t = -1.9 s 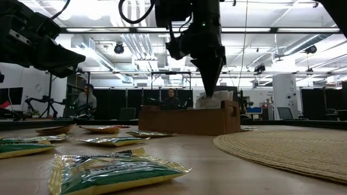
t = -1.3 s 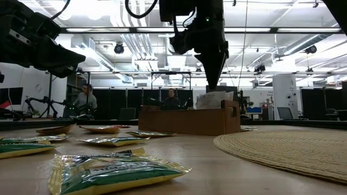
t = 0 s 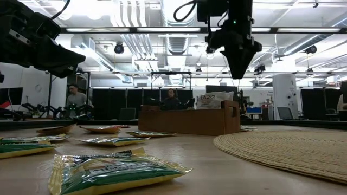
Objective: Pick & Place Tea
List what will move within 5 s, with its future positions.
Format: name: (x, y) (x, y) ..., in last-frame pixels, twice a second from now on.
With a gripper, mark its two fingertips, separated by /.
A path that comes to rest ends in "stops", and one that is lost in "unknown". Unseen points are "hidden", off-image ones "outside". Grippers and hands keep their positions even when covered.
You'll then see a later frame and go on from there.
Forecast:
green tea packet: (247, 128) (247, 128) (247, 128) (247, 128) (247, 128) (246, 128) (245, 127) (235, 111) (220, 84) (212, 79) (196, 75)
robot's right gripper: (234, 80)/(238, 80) (235, 87)/(243, 85) (244, 100)/(251, 99) (239, 110)/(248, 109) (246, 122)/(254, 120) (242, 127)/(250, 126) (244, 130)/(248, 129) (242, 121)/(242, 121) (220, 85)/(220, 85) (213, 79)/(213, 79) (198, 76)/(198, 76)

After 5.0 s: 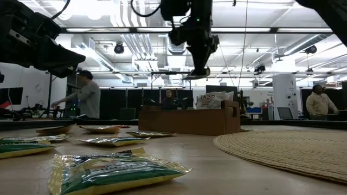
green tea packet: (196, 75) (191, 88) (188, 96) (187, 100) (187, 104) (188, 108) (190, 110) stops
robot's right gripper: (198, 76)/(198, 76) (194, 92)/(194, 92) (191, 91)/(191, 91) (192, 97)/(192, 97) (192, 103)/(192, 103) (193, 103)/(193, 103) (192, 103)/(195, 100) (192, 98)/(195, 96) (196, 82)/(200, 81) (204, 93)/(212, 91) (211, 96)/(220, 95)

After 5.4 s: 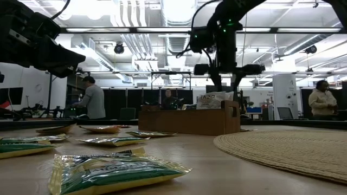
green tea packet: hidden hidden hidden hidden hidden hidden hidden (203, 83) (194, 83) (184, 86) (184, 95)
robot's right gripper: (220, 100)/(230, 100) (220, 103)/(229, 103) (216, 115)/(225, 115) (214, 125)/(223, 125) (213, 131)/(222, 131) (217, 130)/(217, 130) (210, 104)/(210, 104) (211, 85)/(211, 85) (198, 74)/(198, 74) (192, 80)/(192, 80) (190, 87)/(190, 87)

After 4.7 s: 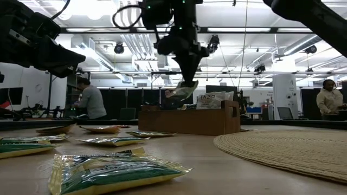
green tea packet: (182, 92) (186, 97) (189, 103) (188, 104) (189, 108) (189, 113) stops
robot's right gripper: (189, 84)/(189, 84) (191, 88)/(191, 88) (196, 93)/(196, 93) (194, 94)/(194, 94) (193, 96)/(195, 95) (193, 81)/(197, 80) (212, 84)/(216, 83) (238, 92)/(241, 91) (240, 116)/(244, 114) (240, 125)/(243, 123) (248, 133)/(250, 131)

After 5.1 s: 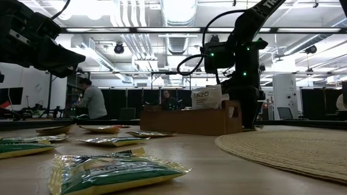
yellow tea packet: (245, 129) (241, 118) (223, 93) (201, 77) (189, 82) (187, 91) (189, 100) (188, 109) stops
robot's right gripper: (248, 133)/(250, 131) (244, 126)/(244, 126) (227, 95)/(227, 95) (204, 77)/(204, 77) (185, 84)/(185, 84) (189, 90)/(189, 90) (190, 97)/(190, 97) (188, 99)/(190, 97) (187, 87)/(190, 86) (191, 89)/(195, 89) (181, 78)/(184, 84)

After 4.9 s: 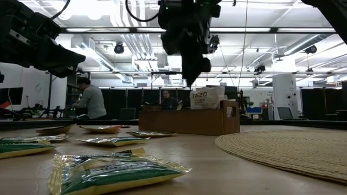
yellow tea packet: (188, 111) (188, 111) (188, 111) (188, 111) (188, 111) (188, 111) (188, 111) (186, 109) (184, 107) (182, 105) (179, 105)
robot's right gripper: (185, 79)/(188, 85) (177, 88)/(177, 88) (181, 100)/(181, 100) (185, 104)/(185, 104) (190, 94)/(190, 94) (203, 108)/(203, 108) (205, 113)/(205, 113) (198, 111)/(198, 111) (193, 106)/(193, 106) (185, 99)/(185, 99) (182, 96)/(182, 96)

